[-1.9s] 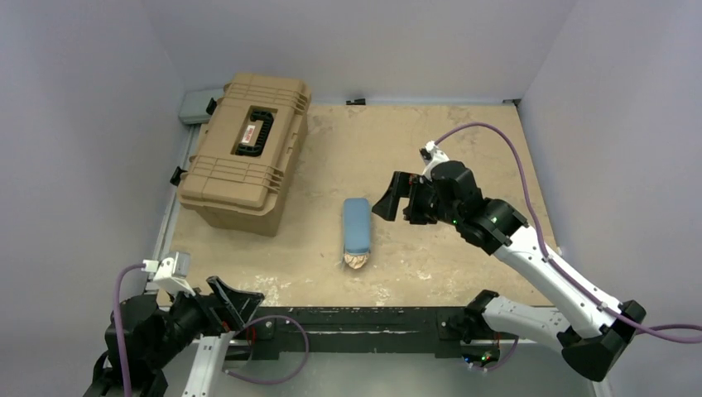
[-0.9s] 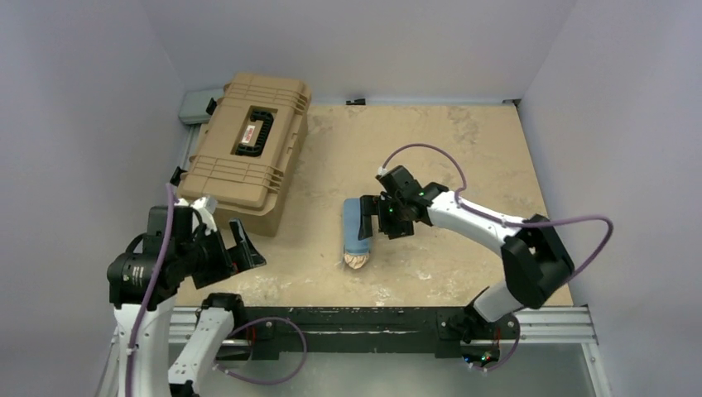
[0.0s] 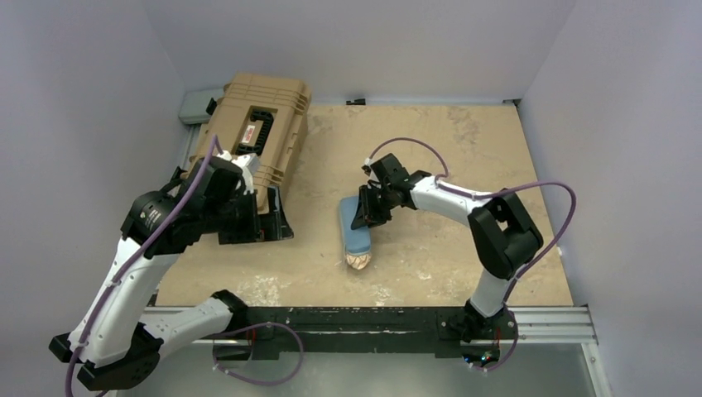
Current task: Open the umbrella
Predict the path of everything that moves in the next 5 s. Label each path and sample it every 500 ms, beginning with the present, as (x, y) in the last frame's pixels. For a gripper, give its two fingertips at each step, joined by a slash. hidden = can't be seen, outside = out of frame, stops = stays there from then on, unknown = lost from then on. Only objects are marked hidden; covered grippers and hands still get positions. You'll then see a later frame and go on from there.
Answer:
blue zippered umbrella case: (354, 226) (351, 179) (356, 178) (351, 182) (335, 172) (338, 164) (353, 159) (363, 156) (365, 156) stops
beige folding umbrella: (355, 236) (351, 191) (355, 190) (350, 194) (335, 185) (337, 178) (352, 174) (361, 171) (363, 170) stops
robot's left gripper: (255, 237)/(292, 234) (288, 198)/(319, 195) (326, 165)/(354, 161) (352, 170)/(361, 168) (314, 158)/(323, 153) (338, 152)/(345, 144) (355, 149)/(361, 141) (366, 146)/(373, 138) stops
robot's right gripper: (355, 227)/(359, 227) (350, 183)/(356, 184) (355, 179)/(360, 180) (356, 189)/(360, 190) (378, 206)/(395, 187) (384, 220)/(394, 190) (377, 212)/(383, 185) (377, 201)/(381, 187) (376, 195)/(377, 189) (376, 212)/(382, 190) (382, 213)/(388, 193)

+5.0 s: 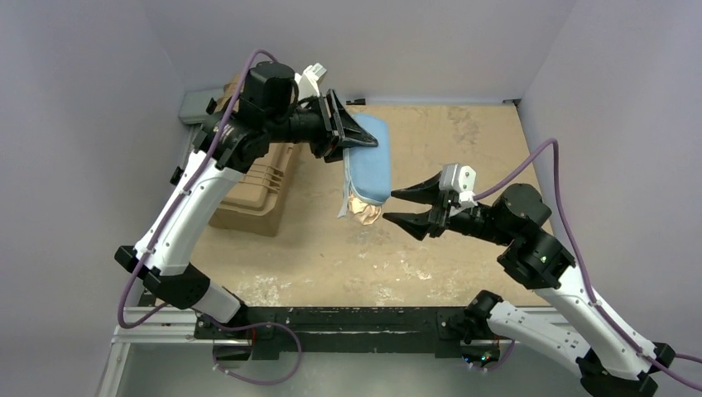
blue zippered umbrella case: (369, 159) (372, 159) (373, 160) (374, 160) (374, 159) (374, 161) (371, 174) (368, 179) (371, 173) stops
beige folding umbrella: (367, 173) (371, 172) (372, 173) (373, 173) (373, 172) (372, 174) (368, 187) (365, 192) (367, 186) stops
robot's left gripper: (368, 150)/(375, 142) (372, 150)/(380, 142) (372, 149)/(380, 141) (374, 151)/(381, 143) (373, 149)/(381, 141) (373, 151)/(381, 142) (372, 162)/(380, 155) (372, 170)/(379, 164) (375, 160)/(382, 154) stops
robot's right gripper: (382, 212)/(388, 193) (382, 207)/(386, 195) (382, 205)/(385, 195) (382, 202)/(384, 194) (385, 203)/(387, 197) (386, 201)/(386, 199) (388, 197)/(389, 195) (388, 200)/(392, 191) (384, 219)/(391, 196) (377, 210)/(381, 197) (378, 204)/(380, 197)

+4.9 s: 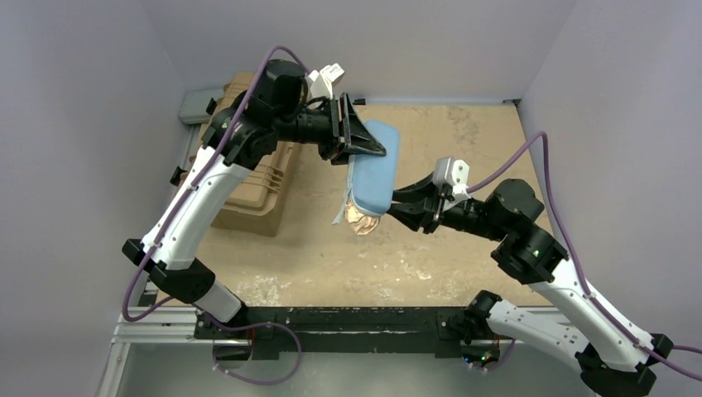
blue zippered umbrella case: (374, 168) (374, 169) (371, 180) (366, 191) (360, 206) (354, 228) (352, 245) (356, 252) (363, 250) (367, 229) (396, 195)
beige folding umbrella: (370, 181) (370, 182) (366, 194) (360, 204) (354, 219) (347, 240) (343, 257) (347, 262) (354, 260) (361, 236) (395, 203)
robot's left gripper: (377, 158)/(384, 151) (377, 159)/(385, 153) (375, 173)/(383, 167) (369, 178)/(376, 174) (364, 193)/(371, 190) (357, 217)/(365, 215) (358, 239)/(366, 240) (363, 246)/(370, 248) (369, 243)/(377, 245) (348, 216)/(378, 215) (325, 199)/(359, 203)
robot's right gripper: (378, 204)/(380, 195) (378, 205)/(379, 203) (378, 211)/(378, 209) (379, 201)/(379, 199) (380, 193)/(380, 191) (383, 194)/(384, 192) (379, 205)/(380, 203) (379, 210)/(379, 208) (382, 205)/(382, 203) (393, 194)/(394, 193) (395, 166)/(396, 165)

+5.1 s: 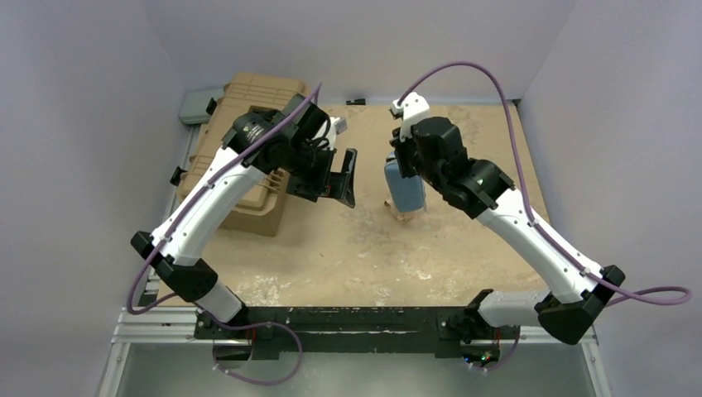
blue zippered umbrella case: (405, 185) (405, 142) (422, 159) (391, 143) (365, 148) (366, 135) stops
beige folding umbrella: (405, 194) (383, 219) (375, 232) (375, 232) (375, 232) (375, 232) (375, 233) (375, 235) (378, 252) (375, 275) (374, 281)
robot's left gripper: (319, 200)/(353, 204) (312, 201)/(347, 206) (304, 207)/(338, 213) (300, 214)/(334, 220) (296, 218)/(331, 224) (296, 220)/(330, 225) (306, 232)/(332, 235) (301, 238)/(327, 239) (297, 246)/(322, 247) (310, 235)/(335, 237) (309, 238)/(334, 239)
robot's right gripper: (396, 152)/(398, 151) (427, 107)/(429, 106) (421, 119)/(422, 119) (390, 109)/(392, 108) (430, 104)/(460, 115) (426, 155)/(452, 171) (390, 197)/(414, 205) (372, 203)/(391, 206) (396, 259)/(412, 260) (382, 255)/(404, 255) (374, 245)/(398, 248)

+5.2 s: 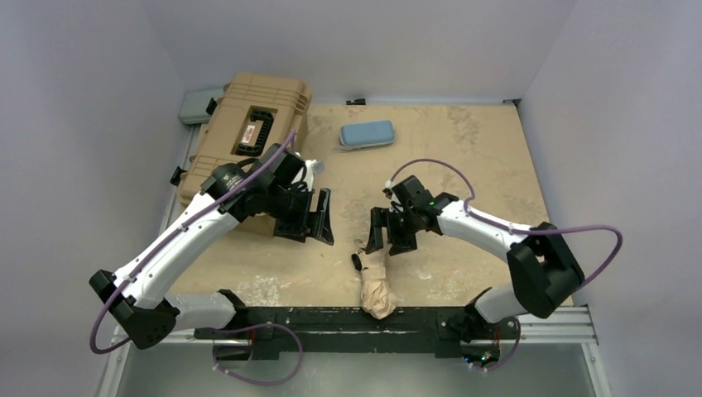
beige folding umbrella: (374, 281) (370, 266) (360, 227) (351, 195) (350, 176) (352, 168) (365, 151) (385, 126) (387, 122) (385, 131) (381, 181)
robot's left gripper: (307, 240)/(332, 241) (301, 243)/(327, 244) (292, 236)/(325, 237) (291, 199)/(319, 198) (308, 180)/(328, 184) (342, 196)/(352, 197) (358, 184)/(362, 182) (386, 158)/(386, 153) (386, 158)/(384, 154) (389, 161)/(385, 149) (337, 190)/(353, 177)
robot's right gripper: (367, 252)/(389, 253) (372, 255)/(374, 255) (363, 197)/(365, 197) (362, 174)/(364, 175) (361, 153)/(362, 154) (360, 147)/(361, 148) (388, 131)/(398, 137) (388, 115)/(386, 112) (392, 91)/(383, 89) (389, 96)/(387, 96) (381, 143)/(384, 144)

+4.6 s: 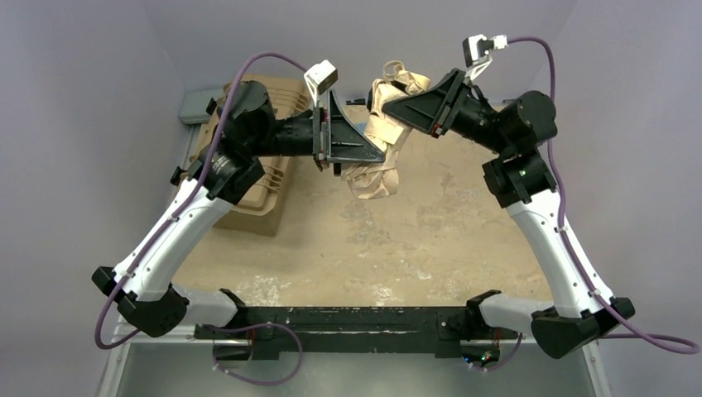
beige folding umbrella: (384, 133) (383, 185) (398, 184) (412, 198) (418, 203) (416, 199) (415, 196) stops
robot's left gripper: (380, 166)/(384, 154) (324, 207)/(345, 192) (276, 199)/(303, 187) (309, 203)/(340, 208) (379, 191)/(405, 207) (401, 191)/(422, 207) (400, 194)/(419, 207) (399, 183)/(413, 193) (404, 185)/(413, 191) (412, 190)/(412, 190) (397, 185)/(398, 185)
robot's right gripper: (385, 105)/(384, 105) (379, 168)/(381, 171) (398, 162)/(405, 164) (414, 184)/(424, 186) (417, 177)/(426, 178) (414, 176)/(424, 176) (411, 173)/(421, 173) stops

